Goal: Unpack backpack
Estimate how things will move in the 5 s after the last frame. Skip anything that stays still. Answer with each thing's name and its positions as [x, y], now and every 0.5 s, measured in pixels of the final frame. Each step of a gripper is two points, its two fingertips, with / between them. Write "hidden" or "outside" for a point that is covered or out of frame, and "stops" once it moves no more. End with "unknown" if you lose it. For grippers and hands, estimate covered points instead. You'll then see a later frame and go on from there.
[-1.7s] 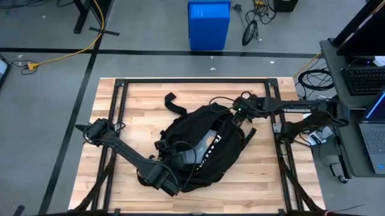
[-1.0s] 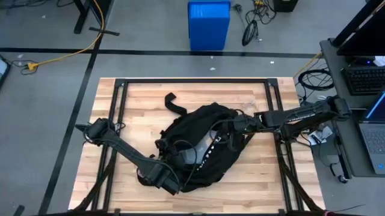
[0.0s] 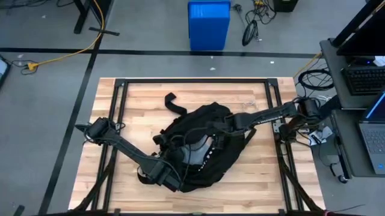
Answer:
smartphone: hidden hidden hidden hidden hidden [210, 149] [217, 135] [225, 115] [236, 102] [250, 99] [249, 103]
left gripper: [181, 148]/[183, 150] [181, 147]/[183, 150] [181, 147]/[183, 149] [181, 146]/[183, 149] [181, 146]/[183, 149] [179, 145]/[182, 147] [178, 144]/[180, 147] [176, 147]/[178, 149] [172, 151]/[175, 153] stops
right gripper: [207, 140]/[215, 148] [208, 139]/[216, 147] [209, 139]/[216, 146] [211, 138]/[216, 143] [212, 140]/[215, 144] [210, 145]/[212, 149] [219, 134]/[218, 138] [228, 116]/[226, 120] [237, 105]/[235, 108] [248, 101]/[245, 105] [248, 105]/[245, 109]

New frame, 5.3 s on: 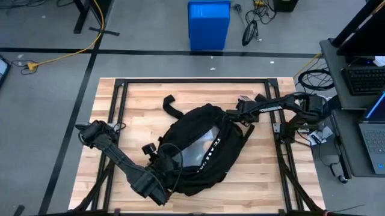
smartphone: [249, 105] [246, 107] [247, 110] stops
right gripper: [248, 107]/[245, 111] [247, 109]/[243, 113] [247, 112]/[244, 115] [248, 111]/[243, 117] [250, 111]/[242, 118] [250, 111]/[242, 119] [247, 114]/[240, 122] [236, 122]/[233, 132] [219, 138]/[220, 147] [202, 155]/[208, 163] [200, 164]/[206, 171]

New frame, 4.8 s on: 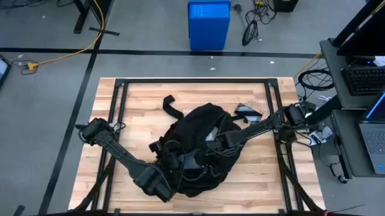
right gripper: [199, 160]/[205, 168] [202, 169]/[207, 175] [201, 167]/[206, 174] [200, 167]/[205, 173] [198, 166]/[203, 172] [197, 163]/[203, 170] [196, 161]/[202, 168] [195, 160]/[201, 166] [196, 160]/[202, 166] [197, 159]/[203, 165] [196, 153]/[204, 159]

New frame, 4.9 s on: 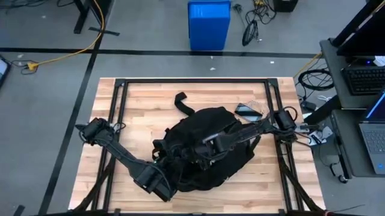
black backpack: [206, 149] [205, 150] [204, 150] [205, 152] [205, 153] [206, 155] [208, 157] [209, 159] [209, 160] [208, 158] [208, 157]
mesh pouch with orange trim: [203, 149] [201, 148] [201, 149] [201, 149] [202, 150] [203, 151] [204, 153] [204, 154] [204, 154] [202, 157] [199, 155]
right gripper: [197, 154]/[204, 161] [193, 148]/[202, 153] [191, 145]/[202, 147] [193, 145]/[204, 146] [194, 146]/[206, 144] [196, 146]/[208, 144] [197, 147]/[209, 144] [199, 148]/[209, 144] [204, 147]/[210, 146] [212, 146]/[215, 148] [210, 131]/[211, 134]

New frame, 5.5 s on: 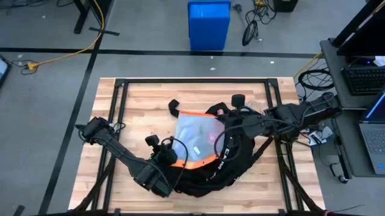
black backpack: [211, 151] [214, 148] [217, 144] [217, 144] [217, 143] [215, 142] [210, 137] [203, 141] stops
mesh pouch with orange trim: [201, 138] [204, 126] [208, 119] [216, 132] [223, 145] [228, 154] [224, 158] [222, 159] [221, 160] [219, 161] [221, 166]
left gripper: [172, 148]/[174, 151] [172, 149]/[174, 151] [173, 149]/[175, 152] [176, 151]/[179, 153] [182, 149]/[185, 152] [193, 137]/[195, 139] [188, 131]/[191, 133] [179, 135]/[182, 138] [176, 137]/[181, 140] [175, 142]/[184, 146] [178, 156]/[190, 158]
right gripper: [216, 117]/[215, 119] [218, 110]/[217, 112] [221, 108]/[220, 111] [229, 127]/[228, 129] [237, 147]/[236, 149] [237, 163]/[237, 165] stops

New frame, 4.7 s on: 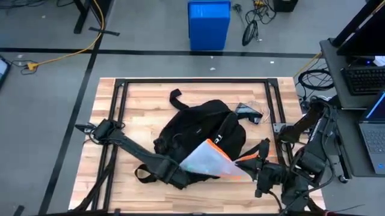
black backpack: [200, 142] [200, 142] [200, 142] [194, 132] [183, 127] [183, 127] [181, 126] [170, 122] [164, 121] stops
mesh pouch with orange trim: [218, 161] [223, 170] [244, 170] [233, 163] [230, 166] [227, 161] [231, 156] [233, 162] [228, 174] [224, 173] [221, 179]
left gripper: [174, 146]/[185, 150] [181, 162]/[193, 164] [196, 157]/[206, 158] [195, 136]/[203, 139] [183, 133]/[191, 137] [191, 148]/[199, 151] [193, 126]/[200, 130] [186, 116]/[193, 120] [185, 114]/[193, 118] [182, 123]/[190, 127] [174, 140]/[182, 145]
right gripper: [235, 162]/[234, 164] [238, 167]/[237, 169] [242, 174]/[242, 176] [242, 174]/[242, 176] [242, 174]/[242, 176] [241, 169]/[241, 172] [241, 169]/[241, 171] [241, 169]/[241, 171] [241, 169]/[240, 172] [239, 170]/[239, 173] [235, 172]/[235, 174]

